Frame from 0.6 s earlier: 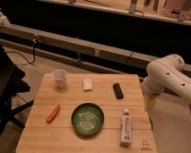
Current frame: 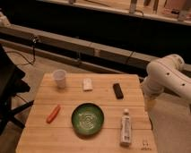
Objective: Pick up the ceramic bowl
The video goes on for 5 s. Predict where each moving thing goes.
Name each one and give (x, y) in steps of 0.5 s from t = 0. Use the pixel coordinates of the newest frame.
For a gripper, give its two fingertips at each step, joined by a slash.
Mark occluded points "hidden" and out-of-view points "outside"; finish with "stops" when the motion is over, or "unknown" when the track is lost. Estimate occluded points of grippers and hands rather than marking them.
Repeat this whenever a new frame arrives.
robot's right gripper: (147, 110)/(142, 88) (147, 110)/(142, 88) (147, 110)/(142, 88) (143, 110)/(137, 89) (139, 110)/(133, 89) (137, 111)/(130, 90) (134, 111)/(126, 91) (130, 112)/(122, 91) (126, 112)/(116, 92) (122, 113)/(111, 94) (119, 114)/(105, 97)

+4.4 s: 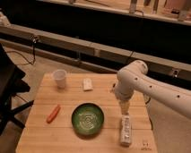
robot's right gripper: (123, 113)/(112, 94) (119, 114)/(106, 97) (117, 116)/(101, 101) (115, 117)/(99, 103) (114, 119)/(97, 106) stops

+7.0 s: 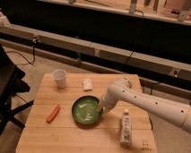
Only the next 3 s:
green ceramic bowl: (87, 110) (84, 104) (85, 102) (85, 99) (85, 97) (86, 94) (86, 93)
robot's right gripper: (102, 110)/(101, 110) (99, 110)/(98, 109) (101, 107)/(99, 106) (101, 103)/(100, 103) (101, 101)/(100, 100) (101, 99)/(100, 98) (102, 97)/(101, 96)

